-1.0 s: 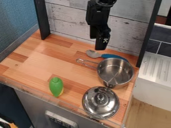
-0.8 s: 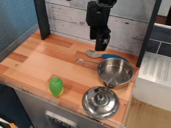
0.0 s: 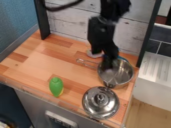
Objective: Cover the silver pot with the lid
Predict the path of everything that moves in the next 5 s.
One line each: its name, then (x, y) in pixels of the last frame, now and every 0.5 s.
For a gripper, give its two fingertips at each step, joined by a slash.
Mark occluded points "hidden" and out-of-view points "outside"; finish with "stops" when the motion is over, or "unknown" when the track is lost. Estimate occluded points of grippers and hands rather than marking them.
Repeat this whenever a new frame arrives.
silver lid: (101, 103) (101, 103) (101, 103) (101, 103) (101, 103) (101, 101) (100, 96) (107, 79) (112, 67) (114, 67) (115, 70)
black robot gripper: (96, 53)/(106, 69) (96, 72)/(109, 88) (91, 85)/(104, 102) (95, 90)/(105, 106) (100, 96)/(104, 103) (100, 95)/(104, 101) (98, 89)/(103, 95) (105, 71)/(110, 77) (110, 59)/(115, 65) (112, 60)/(118, 65) (112, 62)/(119, 68)

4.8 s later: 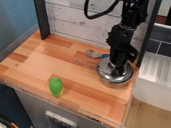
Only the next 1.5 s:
black robot gripper: (113, 62)/(118, 67) (111, 61)/(121, 69) (110, 55)/(123, 65) (110, 48)/(124, 60)

